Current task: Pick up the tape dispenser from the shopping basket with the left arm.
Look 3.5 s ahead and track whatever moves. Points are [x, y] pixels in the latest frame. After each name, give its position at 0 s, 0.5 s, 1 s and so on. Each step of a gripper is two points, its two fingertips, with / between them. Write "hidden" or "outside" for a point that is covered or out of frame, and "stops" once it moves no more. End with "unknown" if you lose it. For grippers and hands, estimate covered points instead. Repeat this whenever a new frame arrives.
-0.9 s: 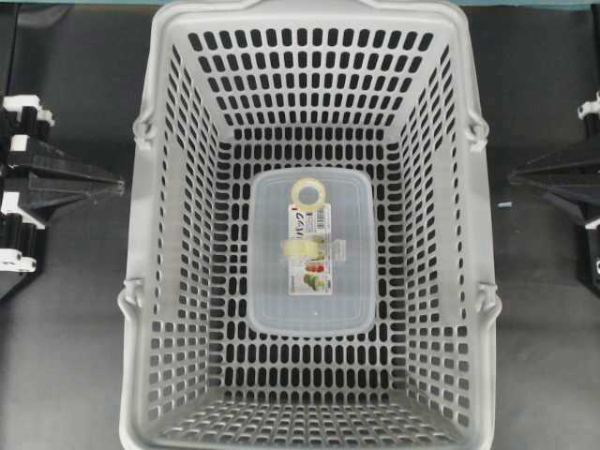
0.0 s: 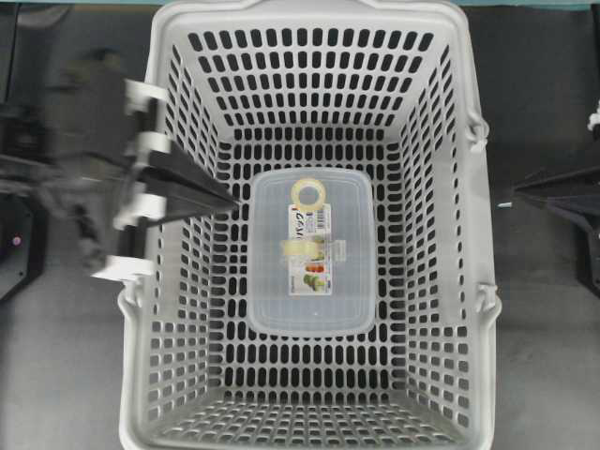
clear tape dispenser with yellowish tape: [313, 249] [313, 249] [313, 249] [318, 240] [322, 230] [326, 221] [333, 214] [337, 212]
left gripper: [238, 201]/[238, 206] [296, 183]/[293, 247] [308, 216]/[305, 262] [309, 212]/[307, 252] [311, 209]/[309, 242] [313, 205]/[311, 232] [319, 197]/[317, 225] [322, 196]/[320, 224]
right gripper: [513, 187]/[513, 192] [517, 157]/[523, 217] [517, 157]/[524, 216] [517, 156]/[525, 215] stops

